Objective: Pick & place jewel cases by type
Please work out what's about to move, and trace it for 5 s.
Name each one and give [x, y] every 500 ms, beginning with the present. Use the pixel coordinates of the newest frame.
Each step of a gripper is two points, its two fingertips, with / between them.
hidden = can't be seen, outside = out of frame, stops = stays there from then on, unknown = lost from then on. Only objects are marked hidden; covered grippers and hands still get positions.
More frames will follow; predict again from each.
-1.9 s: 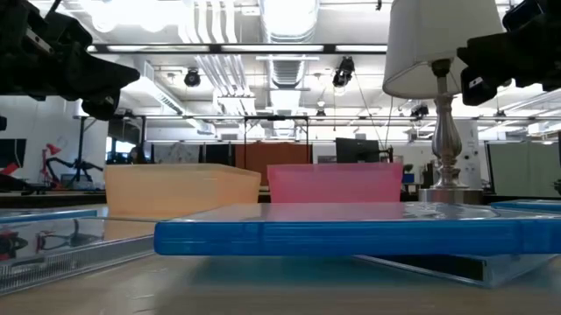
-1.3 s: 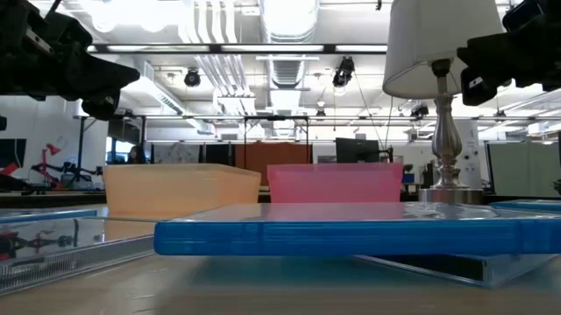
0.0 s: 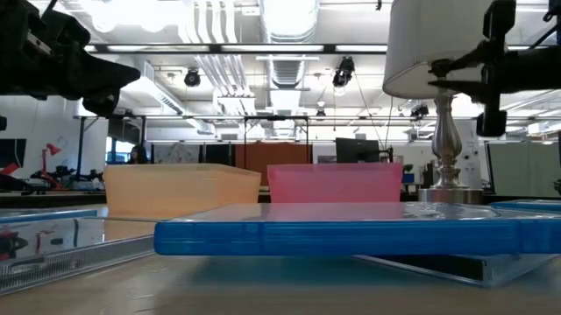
blue Blu-ray case: [366, 225] [366, 225] [366, 225] [366, 225] [366, 225] [366, 225] [366, 225] [341, 227] [331, 227] stops
clear CD jewel case with black insert: [458, 245] [458, 245] [458, 245] [458, 245] [458, 245] [458, 245] [458, 245] [426, 249] [414, 250] stops
robot's left gripper: [138, 83]/[138, 83] [136, 16]/[136, 16] [137, 19]/[137, 19] outside [157, 67]/[157, 66] [124, 90]/[125, 74] [125, 117]/[123, 101] [168, 130]/[169, 113] [163, 199]/[164, 189] [178, 191]/[180, 178] [171, 189]/[171, 174]
robot's right gripper: [425, 75]/[425, 82] [413, 65]/[413, 73] [416, 95]/[417, 103] [436, 114]/[447, 131] [495, 112]/[521, 135] [544, 100]/outside [554, 142]/outside outside [517, 192]/outside outside [458, 215]/outside

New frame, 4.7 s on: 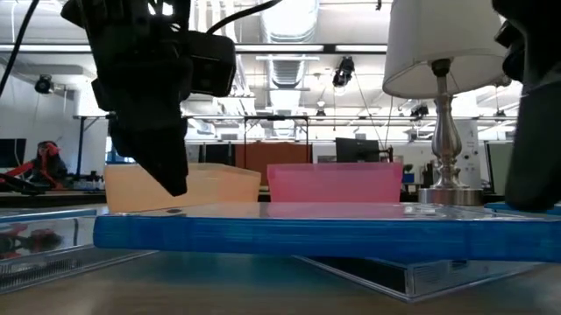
blue Blu-ray case: [331, 227] [331, 227] [305, 227] [305, 227] [305, 227] [316, 230] [329, 235] [331, 243] [329, 250] [327, 251] [322, 248]
clear CD jewel case with black insert: [414, 250] [414, 250] [401, 247] [401, 247] [401, 247] [401, 247] hidden hidden hidden hidden hidden
robot's left gripper: [181, 187]/[183, 173] [174, 186]/[175, 170] [193, 182]/[196, 166] [197, 185]/[201, 168] [227, 166]/[233, 145] [187, 205]/[190, 200] [222, 217]/[228, 207] [225, 205]/[230, 194] [199, 212]/[202, 206] [164, 217]/[163, 207] [202, 206]/[205, 191]
robot's right gripper: [508, 234]/outside [453, 214]/[547, 284] [446, 131]/[497, 178] [531, 167]/outside [485, 167]/outside [479, 170]/outside [482, 234]/outside [559, 105]/outside outside [517, 185]/outside [433, 201]/[521, 296]

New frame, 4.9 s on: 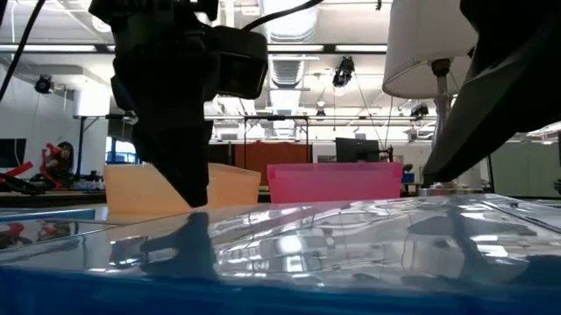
blue Blu-ray case: [323, 252] [313, 205] [299, 151] [301, 130] [321, 79] [345, 142] [337, 154] [328, 176] [323, 207] stops
robot's left gripper: [201, 200]/[203, 184] [214, 212]/[219, 196] [228, 204]/[233, 185] [263, 89]/[270, 67] outside outside outside outside [118, 27]/[118, 14] outside outside
robot's right gripper: [425, 198]/[516, 295] [395, 109]/[465, 199] [415, 124]/[483, 205] [458, 112]/[469, 125] [342, 63]/[345, 69] [349, 123]/[351, 125] [330, 131]/[334, 134] [290, 117]/[318, 132] [369, 69]/[399, 97] [305, 63]/[334, 100] [335, 117]/[361, 142]

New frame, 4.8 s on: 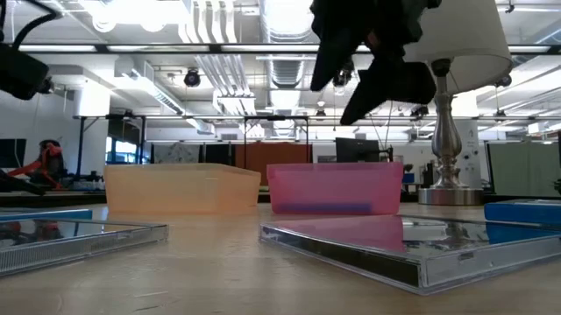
clear CD jewel case with black insert: [415, 246] [415, 246] [415, 246] [415, 246] [415, 246] [406, 243] [373, 224] [330, 169] [308, 175] [290, 212] [282, 227]
robot's left gripper: outside outside [178, 139]/[184, 125] [213, 173]/[221, 155] [272, 238]/[293, 216] [269, 260]/[292, 243] [243, 273]/[261, 260] [240, 274]/[254, 262] [248, 262]/[261, 252] [226, 241]/[235, 232] [207, 199]/[217, 193]
robot's right gripper: [320, 92]/[345, 122] [365, 102]/[389, 139] outside outside [555, 232]/outside [478, 236]/[518, 261] [421, 165]/[451, 199] [322, 40]/[352, 102] [344, 96]/[380, 144] [320, 134]/[343, 160] [359, 174]/[391, 202]

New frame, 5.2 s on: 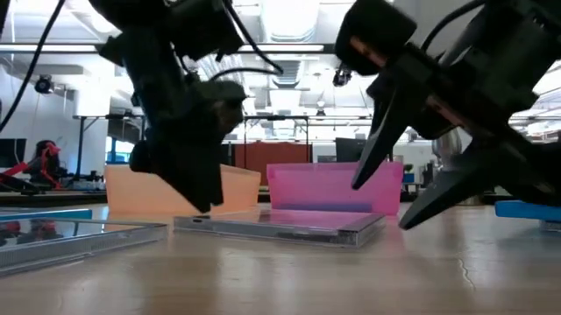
clear CD jewel case with black insert: [282, 227] [288, 227] [275, 206] [273, 207] [282, 226] [280, 226] [258, 227] [248, 192] [236, 172] [194, 177] [161, 219]
robot's left gripper: [212, 205]/[222, 199] [231, 221]/[243, 211] [212, 229]/[222, 221] [213, 229]/[223, 221] [215, 227]/[225, 220] [214, 228]/[224, 220] [205, 232]/[214, 224] [208, 230]/[217, 222] [207, 221]/[216, 212] [194, 146]/[200, 133] [142, 150]/[147, 145]
robot's right gripper: [359, 195]/[400, 228] [331, 217]/[371, 249] [299, 131]/[330, 167] [302, 134]/[334, 169] [371, 214]/[406, 231] [353, 249]/[384, 260] [324, 212]/[355, 233] [280, 128]/[308, 167] [266, 107]/[292, 147] [235, 79]/[259, 114] [242, 108]/[268, 138]

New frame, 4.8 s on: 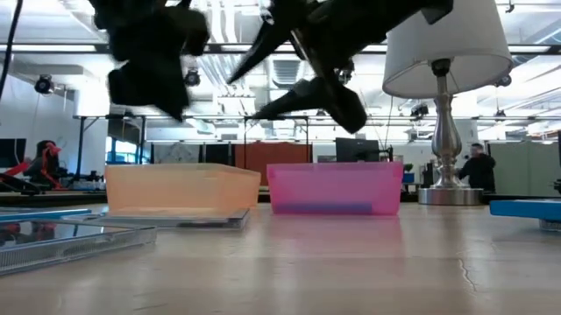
clear CD jewel case with black insert: [161, 219] [161, 219] [161, 219] [160, 219] [146, 214] [156, 163] [171, 157] [185, 156] [190, 163] [187, 164] [200, 118]
robot's left gripper: [182, 117]/[188, 105] [100, 200]/[102, 202] [89, 220]/[91, 223] [99, 225]/[101, 227] [94, 242]/[96, 243] [100, 241]/[103, 241] [132, 225]/[138, 222] [163, 214]/[172, 210] [179, 204]/[187, 199] [178, 188]/[186, 180] [148, 84]/[153, 66]
robot's right gripper: [230, 85]/[253, 116] [265, 152]/[296, 174] [219, 221]/[257, 244] [210, 219]/[246, 243] [186, 180]/[219, 208] [173, 77]/[197, 109] [172, 90]/[195, 119] [179, 96]/[200, 121] [200, 126]/[221, 144] [216, 138]/[216, 139] [220, 87]/[221, 88]

